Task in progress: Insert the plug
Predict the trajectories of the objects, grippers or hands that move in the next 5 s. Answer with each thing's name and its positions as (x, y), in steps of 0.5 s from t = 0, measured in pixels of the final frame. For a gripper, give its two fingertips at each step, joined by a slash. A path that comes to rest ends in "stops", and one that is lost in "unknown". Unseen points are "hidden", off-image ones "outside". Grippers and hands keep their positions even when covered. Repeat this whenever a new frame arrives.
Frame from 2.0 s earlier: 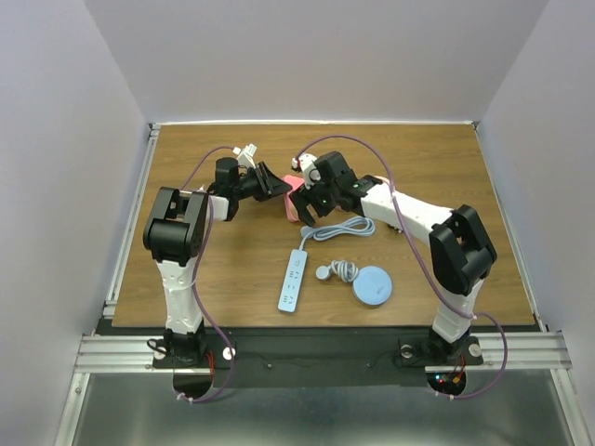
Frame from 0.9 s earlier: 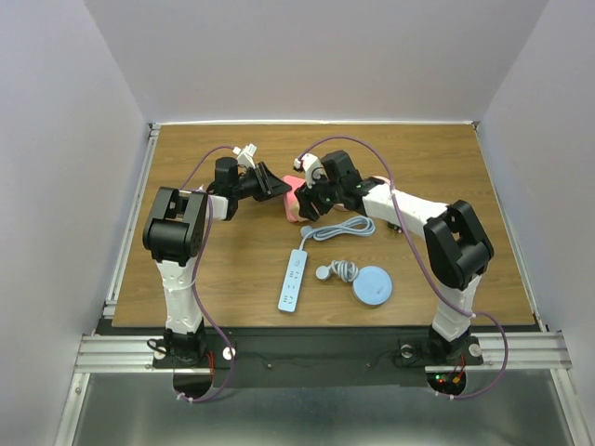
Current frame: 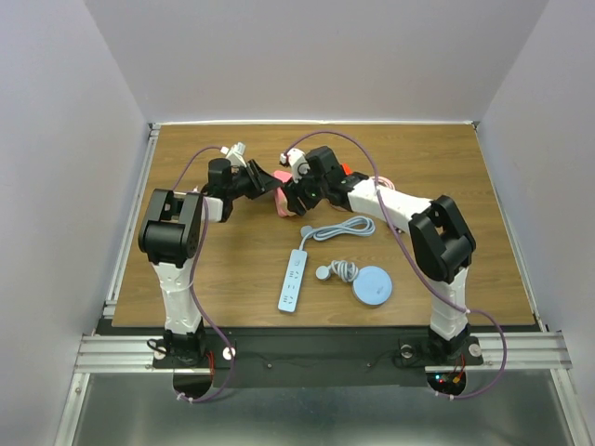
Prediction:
pink triangular power strip: (288, 191) (281, 190) (275, 188) (275, 188) (275, 188) (276, 188) (276, 188) hidden hidden hidden (275, 175)
beige cube adapter: (292, 201) (286, 199) hidden hidden hidden hidden hidden hidden hidden (280, 208) (278, 187)
robot's left gripper: (277, 186)/(282, 183) (271, 183)/(276, 180) (265, 182)/(270, 179) (265, 182)/(271, 178) (265, 182)/(271, 178) (266, 182)/(271, 178) (266, 181)/(271, 178) (265, 181)/(270, 178) (266, 182)/(271, 179) (279, 194)/(283, 191) (265, 176)/(270, 172)
robot's right gripper: (287, 208)/(298, 195) (280, 204)/(292, 192) (270, 200)/(283, 187) (270, 203)/(283, 191) (269, 206)/(283, 194) (268, 206)/(282, 194) (269, 207)/(283, 196) (268, 209)/(283, 198) (267, 206)/(283, 196) (272, 207)/(299, 191) (310, 208)/(341, 195)

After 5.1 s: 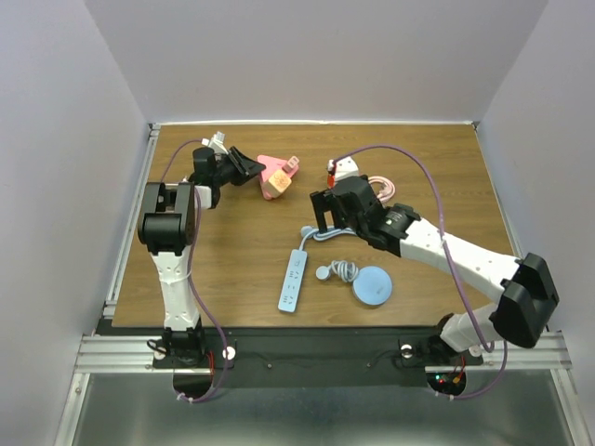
pink triangular power strip: (275, 175) (261, 170) stops
beige cube adapter: (278, 183) (261, 173) stops
small pink plug: (291, 164) (273, 154) stops
dark green cube adapter: (399, 218) hidden (399, 218) (399, 218) (398, 218) (393, 208) (368, 180) (327, 176) (322, 172) (320, 180) (315, 187)
robot's left gripper: (259, 170)/(264, 165) (235, 173)/(249, 160) (219, 160)/(238, 149) (260, 182)/(283, 178) (268, 193)/(291, 190) (282, 197)/(304, 199) (313, 199)/(333, 204) (334, 196)/(351, 201) (327, 189)/(338, 190) (327, 192)/(330, 193) (316, 206)/(319, 207)
robot's right gripper: (320, 212)/(352, 201) (364, 207)/(397, 207) (393, 206)/(425, 214) (394, 208)/(425, 217) (392, 212)/(420, 221) (387, 211)/(405, 215) (364, 177)/(379, 182) (322, 178)/(334, 180) (318, 175)/(330, 177) (314, 181)/(327, 182) (318, 195)/(340, 196)

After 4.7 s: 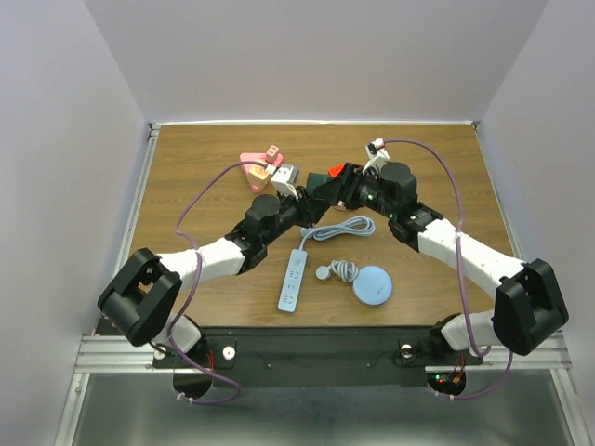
dark green cube adapter: (319, 185) (313, 189) (310, 190) (312, 190) (317, 194) (322, 195) (335, 183) (348, 178) (358, 179) (365, 190) (366, 201)
long light blue power strip: (293, 280) (293, 280) (293, 280) (293, 280) (293, 280) (293, 280) (293, 280) (293, 280) (292, 280) (296, 272) (303, 252)
robot's left gripper: (324, 200)/(327, 201) (312, 205)/(316, 206) (304, 199)/(308, 202) (304, 202)/(308, 205) (306, 201)/(310, 204) (303, 201)/(317, 212) (299, 202)/(326, 222) (293, 244)/(321, 256) (285, 264)/(311, 271) (292, 261)/(307, 266) (309, 232)/(320, 241)
robot's right gripper: (315, 189)/(330, 191) (320, 193)/(343, 195) (310, 171)/(332, 177) (305, 185)/(327, 192) (303, 195)/(323, 202) (305, 204)/(322, 209) (319, 190)/(337, 193) (336, 175)/(353, 179) (345, 177)/(363, 181) (350, 187)/(369, 188) (355, 205)/(373, 201)

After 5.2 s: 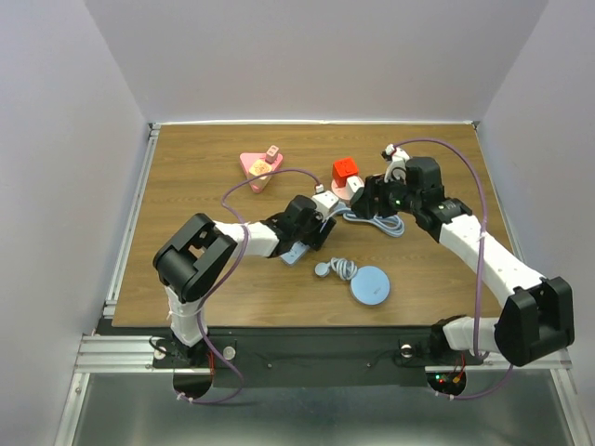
dark green cube adapter: (363, 203) (346, 209) (324, 216) (312, 224) stops
robot's left gripper: (308, 223)/(324, 236) (295, 210)/(320, 225) (272, 248)/(299, 252) (271, 250)/(293, 251) (275, 250)/(292, 251) stops
robot's right gripper: (351, 207)/(368, 202) (334, 215)/(350, 207) (312, 224)/(326, 213) (302, 234)/(315, 222) stops

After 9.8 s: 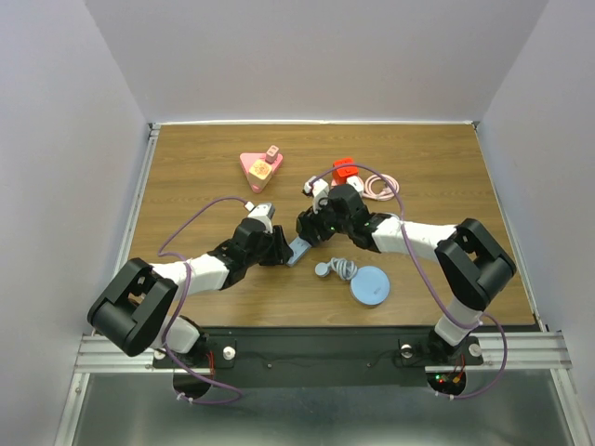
robot's left gripper: (279, 251)/(292, 252) (279, 251)/(292, 252) (282, 253)/(294, 254) (284, 252)/(293, 253) (285, 252)/(293, 252) (286, 250)/(294, 250) (287, 249)/(294, 250) (288, 249)/(295, 249) (292, 246)/(299, 246) stops
robot's right gripper: (298, 237)/(311, 223) (297, 235)/(311, 224) (306, 242)/(320, 230) (307, 238)/(321, 228) (306, 240)/(320, 230) (306, 238)/(322, 228) (302, 239)/(318, 230) (305, 242)/(321, 232) stops

